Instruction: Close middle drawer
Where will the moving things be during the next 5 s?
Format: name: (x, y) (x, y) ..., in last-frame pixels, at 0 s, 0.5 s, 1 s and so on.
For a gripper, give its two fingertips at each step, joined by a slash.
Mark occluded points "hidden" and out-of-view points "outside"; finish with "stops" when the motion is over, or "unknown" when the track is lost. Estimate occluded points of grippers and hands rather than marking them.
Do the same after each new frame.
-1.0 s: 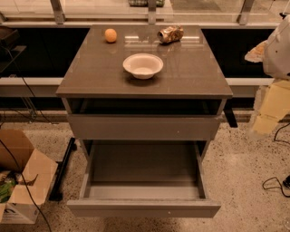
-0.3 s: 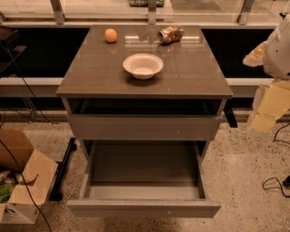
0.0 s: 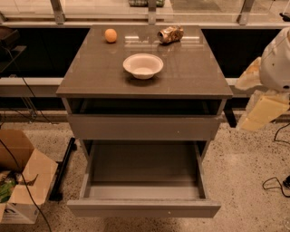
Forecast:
gray drawer: (144, 180) (144, 180) (144, 180) (144, 180) (144, 180) (144, 180) (144, 180) (144, 180) (144, 180) (144, 179) (144, 171)
robot gripper: (236, 86)/(240, 128) (220, 125)/(222, 137) (211, 150)/(213, 155) (206, 165)/(208, 169) (198, 173)/(199, 177) (189, 190)/(190, 193) (184, 196)/(185, 199) (181, 199)/(183, 203) (182, 209)/(183, 212) (180, 213)/(182, 216) (177, 208)/(179, 212)

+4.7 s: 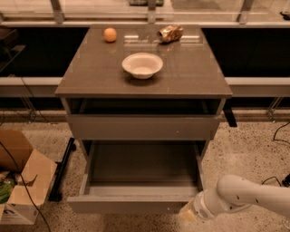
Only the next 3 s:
gray drawer: (144, 178) (144, 167) (144, 164) (144, 163) (144, 160) (144, 156) (144, 152)
robot gripper: (179, 213)/(181, 216) (177, 206)/(178, 209) (175, 201)/(176, 205) (173, 197)/(174, 201) (172, 191)/(173, 194) (172, 183)/(173, 186) (171, 174)/(173, 177)

